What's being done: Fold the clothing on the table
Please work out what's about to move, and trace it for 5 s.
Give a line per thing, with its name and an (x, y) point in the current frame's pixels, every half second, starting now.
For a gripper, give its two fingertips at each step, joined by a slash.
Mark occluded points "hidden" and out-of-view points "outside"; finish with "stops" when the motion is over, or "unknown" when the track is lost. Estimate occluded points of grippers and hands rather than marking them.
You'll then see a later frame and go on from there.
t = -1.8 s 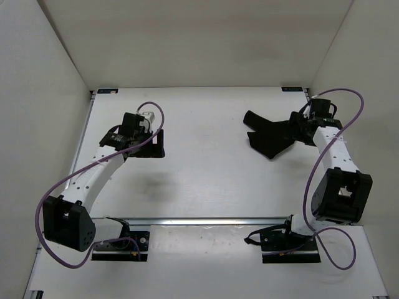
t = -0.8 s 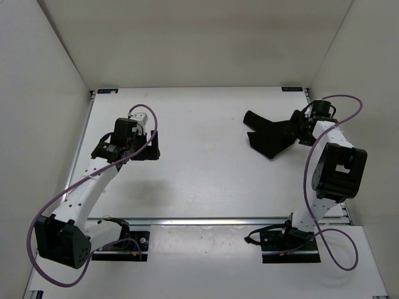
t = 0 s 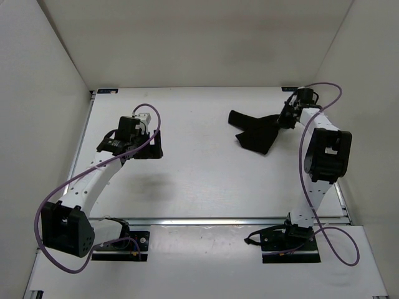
black cloth garment: (256, 131) (183, 91) (213, 171) (214, 174) (214, 174) (213, 172) (211, 144) (223, 103) (247, 152) (249, 154) (251, 157)
robot's left gripper: (142, 153)/(163, 152) (145, 141)/(165, 140) (147, 146)/(167, 145) (153, 152)/(172, 151) (152, 156)/(171, 154) (150, 157)/(169, 155) (150, 154)/(169, 152) (158, 147)/(174, 143) (179, 154)/(193, 148) (214, 140)/(230, 139) (227, 165)/(242, 166)
robot's right gripper: (273, 125)/(273, 125) (199, 99)/(199, 99) (220, 157)/(232, 159) (219, 167)/(232, 163) (212, 193)/(224, 188) (216, 193)/(219, 192) (208, 141)/(208, 141) (246, 108)/(246, 108) (239, 182)/(239, 182) (244, 191)/(244, 191) (247, 193)/(247, 193)

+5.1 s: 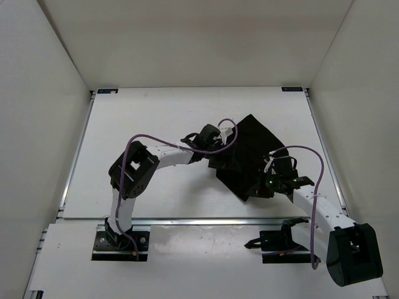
black cloth garment: (251, 158) (252, 158) (252, 158) (251, 158) (243, 153) (224, 149) (213, 157) (212, 160) (212, 160) (208, 153) (205, 142)
robot's left gripper: (225, 169)/(241, 169) (228, 159)/(244, 158) (227, 151)/(243, 151) (222, 158)/(232, 160) (217, 158)/(219, 158) (192, 149)/(194, 149) (173, 176)/(191, 172) (177, 183)/(192, 179) (181, 188)/(187, 185) (176, 179)/(176, 179) (186, 141)/(186, 141)
robot's right gripper: (246, 194)/(246, 194) (244, 195)/(244, 195) (244, 194)/(244, 194) (245, 193)/(245, 193) (247, 192)/(247, 192) (250, 171)/(250, 171) (244, 182)/(244, 182) (244, 185)/(244, 185) (243, 186)/(243, 186) (241, 174)/(241, 174) (232, 128)/(232, 128)

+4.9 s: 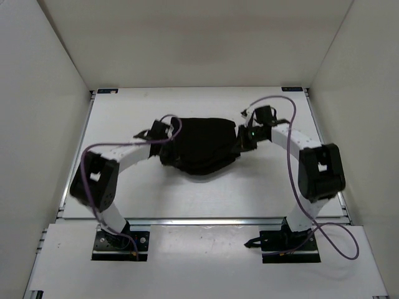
black cloth garment: (203, 145) (211, 132) (212, 156) (209, 158) (212, 147) (213, 146) (213, 146) (215, 145) stops
robot's left gripper: (181, 164)/(181, 164) (178, 72)/(178, 72) (173, 175)/(173, 175) (179, 147)/(179, 147) (180, 136)/(184, 135) (179, 120)/(183, 119) (193, 156)/(193, 156) (192, 152)/(192, 152) (192, 152)/(192, 152) (183, 132)/(189, 130) (179, 146)/(185, 145)
robot's right gripper: (232, 151)/(232, 151) (261, 68)/(261, 68) (244, 180)/(244, 180) (243, 159)/(243, 159) (243, 136)/(243, 136) (248, 130)/(248, 130) (227, 156)/(227, 156) (227, 139)/(227, 139) (239, 120)/(239, 120) (240, 145)/(252, 148) (239, 150)/(249, 152)

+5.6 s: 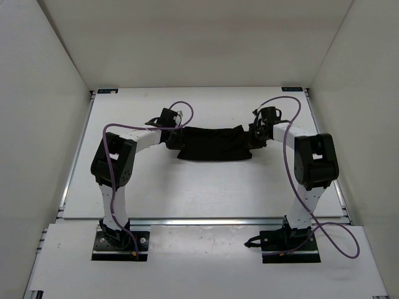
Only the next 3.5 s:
black cloth garment: (215, 144) (209, 144) (205, 145) (203, 146) (195, 142) (192, 144) (192, 144) (195, 139)
robot's left gripper: (183, 149)/(184, 149) (193, 152)/(194, 152) (195, 152)/(196, 151) (191, 151)/(192, 151) (182, 141)/(183, 141) (169, 134)/(179, 130) (193, 147)/(194, 147) (185, 141)/(185, 140)
robot's right gripper: (245, 148)/(245, 148) (227, 126)/(227, 126) (200, 144)/(200, 144) (196, 134)/(202, 133) (214, 142)/(214, 142) (195, 134)/(195, 134) (197, 140)/(197, 140) (208, 127)/(212, 127)

